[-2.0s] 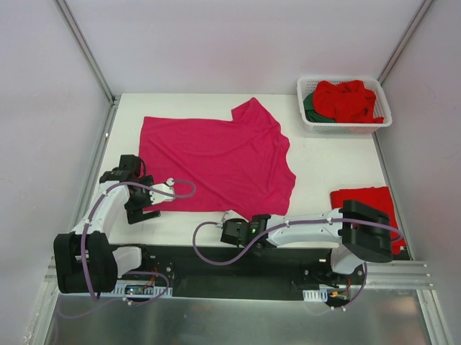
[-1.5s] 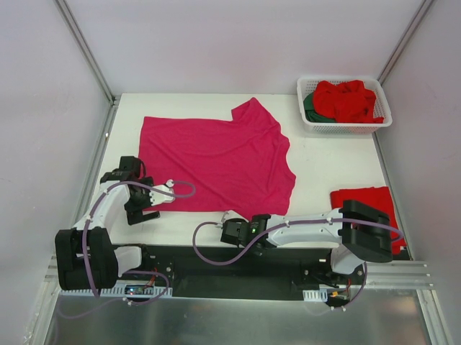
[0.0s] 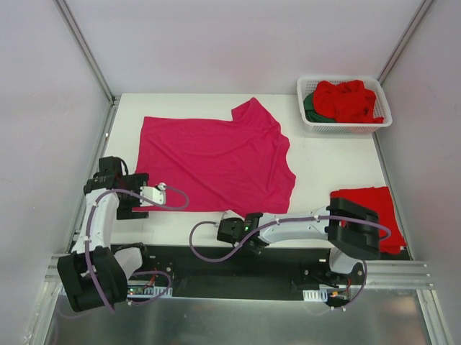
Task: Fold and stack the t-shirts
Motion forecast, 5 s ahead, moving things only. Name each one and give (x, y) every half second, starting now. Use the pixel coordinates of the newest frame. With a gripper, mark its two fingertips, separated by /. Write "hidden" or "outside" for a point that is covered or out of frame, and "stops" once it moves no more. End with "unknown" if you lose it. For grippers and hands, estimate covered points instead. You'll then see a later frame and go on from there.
left gripper: (148, 215)/(148, 175) (149, 219)/(151, 181) (148, 219)/(151, 182) (147, 216)/(149, 182) (146, 213)/(146, 183) (146, 209)/(146, 186) (146, 208)/(146, 191) (145, 204)/(145, 197) (145, 203)/(145, 199) (146, 204)/(146, 200) (148, 206)/(147, 202)
right gripper: (262, 229)/(261, 233) (262, 228)/(261, 232) (263, 227)/(261, 231) (263, 227)/(261, 231) (263, 227)/(261, 231) (263, 227)/(261, 231) (263, 227)/(261, 231) (263, 227)/(261, 231) (263, 227)/(261, 231) (266, 226)/(264, 229) (269, 223)/(268, 227)

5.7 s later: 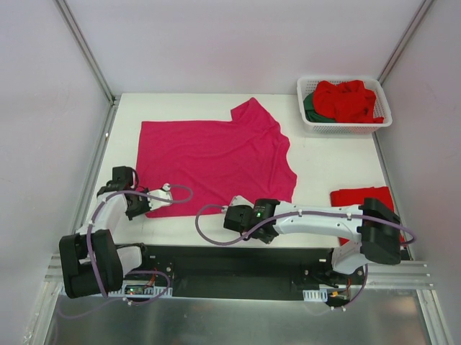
left gripper: (150, 208)/(148, 204) (148, 210)/(147, 207) (146, 209)/(145, 206) (137, 204)/(136, 200) (132, 201)/(130, 198) (131, 198)/(130, 195) (129, 191)/(128, 187) (127, 184)/(125, 181) (128, 181)/(127, 177) (132, 174)/(130, 170) (132, 172)/(131, 168)
right gripper: (274, 221)/(274, 224) (276, 218)/(275, 221) (278, 216)/(277, 219) (284, 214)/(283, 217) (287, 211)/(287, 214) (287, 205)/(286, 209) (287, 203)/(285, 207) (286, 201)/(285, 205) (281, 201)/(279, 204) (278, 199)/(277, 202) (279, 195)/(277, 199)

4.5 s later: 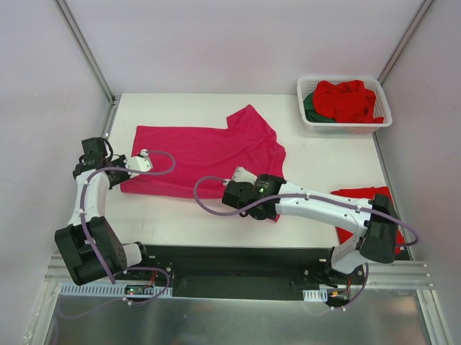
left gripper: (132, 173)/(130, 170) (132, 172)/(131, 168) (134, 167)/(132, 164) (138, 159)/(136, 155) (138, 158)/(137, 155) (138, 154)/(136, 151) (138, 154)/(136, 150) (138, 155)/(136, 151) stops
right gripper: (278, 198)/(277, 202) (279, 195)/(277, 199) (279, 195)/(277, 198) (277, 193)/(276, 196) (277, 187)/(276, 190) (275, 182)/(274, 185) (274, 177)/(272, 181) (269, 176)/(268, 179) (267, 172)/(265, 176) (267, 167)/(265, 171) (267, 163)/(265, 166)

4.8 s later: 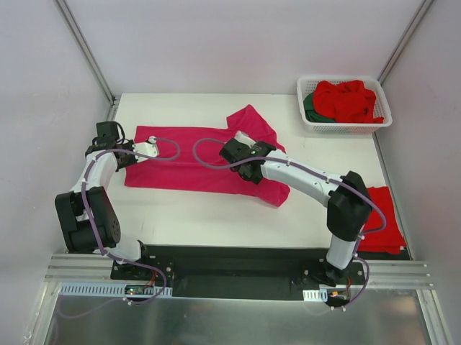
left gripper: (138, 158)/(137, 155) (138, 159)/(137, 155) (138, 159)/(136, 156) (138, 160)/(136, 156) (137, 159)/(136, 155) (137, 156)/(135, 152) (139, 152)/(137, 148) (141, 149)/(140, 146) (142, 149)/(140, 146) (144, 154)/(139, 140) (154, 165)/(139, 132)
right gripper: (268, 165)/(266, 168) (266, 161)/(264, 164) (265, 157)/(263, 160) (265, 154)/(263, 157) (265, 151)/(263, 155) (265, 151)/(263, 154) (266, 150)/(264, 154) (267, 149)/(265, 153) (266, 149)/(264, 153) (274, 145)/(265, 156) (289, 151)/(268, 174)

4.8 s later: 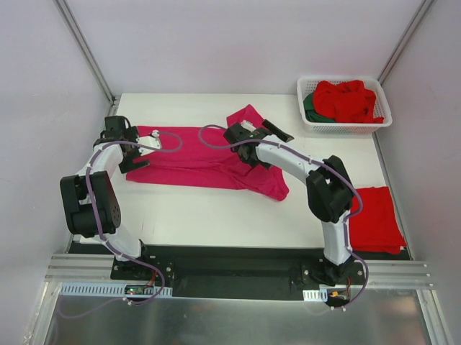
left gripper: (149, 162)/(136, 128) (163, 169)/(144, 141) (160, 152)/(137, 139) (157, 152)/(132, 141) (154, 154)/(130, 144) (155, 158)/(130, 147) (155, 159)/(131, 147) (156, 160)/(132, 148) (155, 166)/(133, 153) (154, 168)/(132, 154) (152, 157)/(129, 146)
right gripper: (292, 139)/(269, 167) (284, 179)/(266, 191) (282, 187)/(261, 191) (281, 188)/(261, 191) (282, 192)/(264, 196) (282, 193)/(273, 196) (282, 189)/(276, 191) (283, 187)/(277, 189) (284, 187)/(279, 190) (283, 186)/(277, 189) (279, 181)/(270, 184)

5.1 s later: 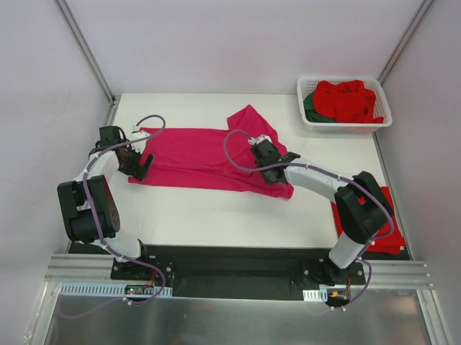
left gripper: (152, 155)/(129, 145) (153, 157)/(129, 147) (153, 157)/(130, 147) (153, 157)/(130, 147) (153, 157)/(130, 147) (154, 158)/(130, 148) (154, 160)/(130, 150) (155, 163)/(131, 152) stops
right gripper: (278, 180)/(269, 183) (269, 173)/(256, 178) (261, 172)/(248, 178) (257, 175)/(248, 180) (254, 175)/(248, 179) (249, 175)/(245, 178) (243, 173)/(239, 175) (240, 175)/(237, 177) (238, 174)/(234, 176) (235, 174)/(232, 176) (233, 173)/(230, 175)

